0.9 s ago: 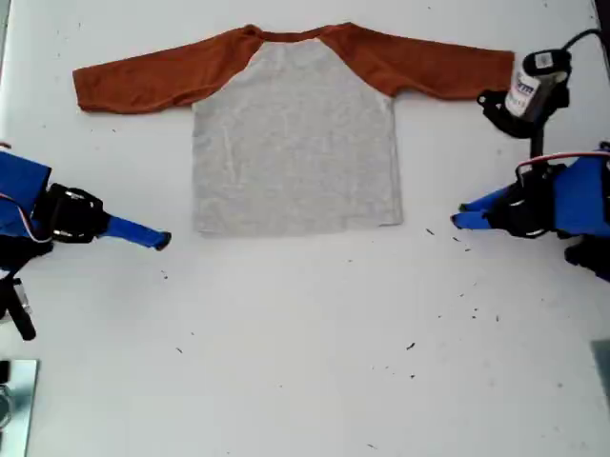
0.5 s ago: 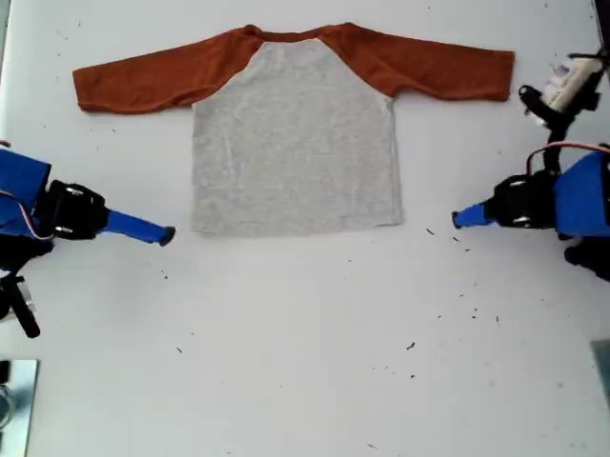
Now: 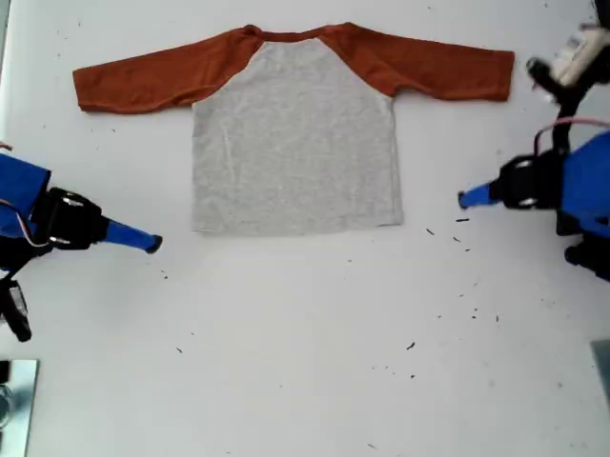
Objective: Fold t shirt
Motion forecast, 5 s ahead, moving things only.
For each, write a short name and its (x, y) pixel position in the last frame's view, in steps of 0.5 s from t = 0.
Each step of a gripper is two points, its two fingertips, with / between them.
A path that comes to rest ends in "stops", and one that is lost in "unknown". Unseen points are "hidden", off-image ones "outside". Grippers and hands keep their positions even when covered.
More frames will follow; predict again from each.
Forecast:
gray shirt with rust sleeves: (295, 122) (295, 122) (295, 122) (293, 122) (289, 122) (286, 123) (280, 129) (274, 135) stops
robot's left gripper: (154, 248)/(155, 248) (156, 241)/(156, 242) (157, 241)/(157, 241) (157, 239)/(157, 239) (158, 237)/(158, 237) (158, 237)/(158, 237) (158, 236)/(158, 236) (158, 236)/(159, 236) (152, 211)/(152, 211) (118, 110)/(123, 106) (83, 78)/(106, 55)
robot's right gripper: (470, 203)/(466, 203) (533, 53)/(500, 52) (557, 22)/(501, 24) (507, 67)/(472, 71) (504, 56)/(498, 57) (410, 38)/(405, 40) (339, 81)/(313, 96) (458, 127)/(447, 130) (467, 189)/(464, 189) stops

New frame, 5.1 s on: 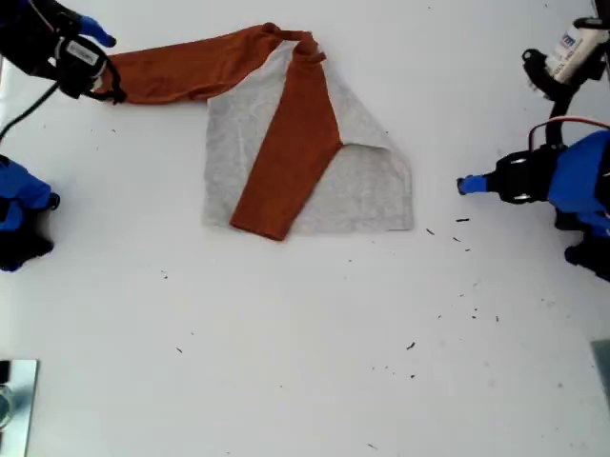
gray shirt with rust sleeves: (273, 136) (274, 137) (277, 138) (294, 146) (295, 147) (295, 147) (295, 147) (296, 146) (301, 154) (318, 228) (298, 163)
robot's left gripper: (86, 80)/(109, 57) (103, 98)/(110, 92) (182, 40)/(183, 40) (296, 109)/(307, 109) (177, 145)/(181, 144) (170, 171)/(185, 169) (201, 191)/(232, 190) (201, 222)/(228, 222) (225, 221)/(226, 221) (218, 306)/(219, 307) (187, 103)/(196, 98)
robot's right gripper: (468, 186)/(465, 187) (467, 188)/(464, 188) (468, 188)/(464, 188) (468, 188)/(464, 188) (468, 187)/(465, 187) (477, 181)/(461, 182) (434, 150)/(393, 160) (401, 179)/(375, 186) (390, 188)/(387, 189) (423, 251)/(420, 253) (423, 72)/(390, 62)

